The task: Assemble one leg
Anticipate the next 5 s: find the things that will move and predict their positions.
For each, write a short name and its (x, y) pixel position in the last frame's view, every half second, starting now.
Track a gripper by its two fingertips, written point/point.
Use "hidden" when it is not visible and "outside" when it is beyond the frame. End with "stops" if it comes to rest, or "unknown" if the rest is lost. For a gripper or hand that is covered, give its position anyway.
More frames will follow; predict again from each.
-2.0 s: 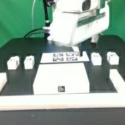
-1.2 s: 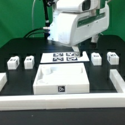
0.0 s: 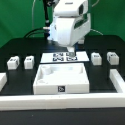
white square tabletop: (62, 78) (62, 78) (62, 78) (62, 78) (62, 78) (62, 78) (58, 78) (62, 79) (70, 81) (84, 84) (89, 84)
gripper: (73, 56)/(80, 50) (69, 60)/(71, 52) (68, 61)/(70, 53) (69, 66)/(70, 57) (68, 73)/(70, 63) (69, 71)/(70, 64) (69, 68)/(70, 67) (69, 68)/(70, 67) (76, 69)/(76, 68) (88, 73)/(88, 72) (93, 73)/(93, 72)

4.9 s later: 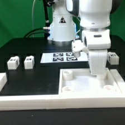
gripper: (93, 73)/(93, 72) (94, 76)/(92, 70) (93, 73)/(91, 64) (88, 64)/(88, 57) (83, 63)/(89, 56) (82, 59)/(99, 56) (92, 57)/(109, 55) (102, 55)/(119, 53) (100, 54)/(116, 53) (101, 49)/(116, 49) (103, 52)/(118, 52)

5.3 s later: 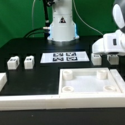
white table leg with tags: (113, 58) (113, 58) (113, 58) (112, 57) (106, 51) (100, 46) (93, 40) (95, 42) (97, 44) (97, 45) (96, 46)
gripper: (104, 54)/(119, 54) (106, 56)/(121, 56) (107, 58)/(122, 58) (110, 59)/(119, 58) (110, 58)/(116, 58) (105, 51)/(112, 51) (89, 40)/(97, 40) (91, 42)/(99, 42) (91, 45)/(100, 44) (94, 44)/(103, 43) (92, 44)/(101, 43)

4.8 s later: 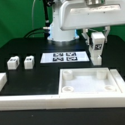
white table leg with tags: (96, 46) (96, 46) (103, 49) (107, 53) (112, 57) (117, 64) (115, 71) (113, 72) (112, 72) (111, 71) (111, 71)
gripper: (91, 44)/(101, 43) (92, 44)/(101, 43) (100, 46)/(110, 45) (104, 54)/(115, 52) (105, 54)/(115, 53) (114, 61)/(124, 60) (110, 69)/(120, 68) (109, 70)/(118, 69) (107, 70)/(117, 69) (106, 69)/(115, 67) (106, 69)/(116, 67)

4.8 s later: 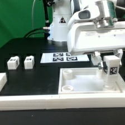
white table leg with tags: (111, 71) (111, 71) (110, 74) stops
gripper: (105, 68)/(115, 67) (105, 69)/(115, 68) (104, 72)/(113, 71) (105, 72)/(115, 71) (100, 72)/(120, 69) (97, 72)/(119, 69) (97, 71)/(119, 68) (101, 71)/(123, 66) (101, 75)/(120, 70) (107, 74)/(116, 71) (105, 73)/(117, 72)

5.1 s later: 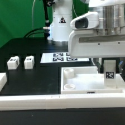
white table leg with tags: (110, 74) (110, 75) (112, 76) (112, 76) (112, 76) (112, 76) (111, 76) (111, 76) (111, 77) (112, 77) (112, 77)
gripper: (104, 73)/(116, 73) (103, 72)/(113, 74) (104, 72)/(111, 75) (98, 71)/(119, 76) (100, 71)/outside (99, 74)/(122, 70) (104, 74)/(117, 71) (106, 74)/(116, 72) (105, 73)/(117, 73) (109, 71)/(117, 74) (110, 71)/(118, 75)

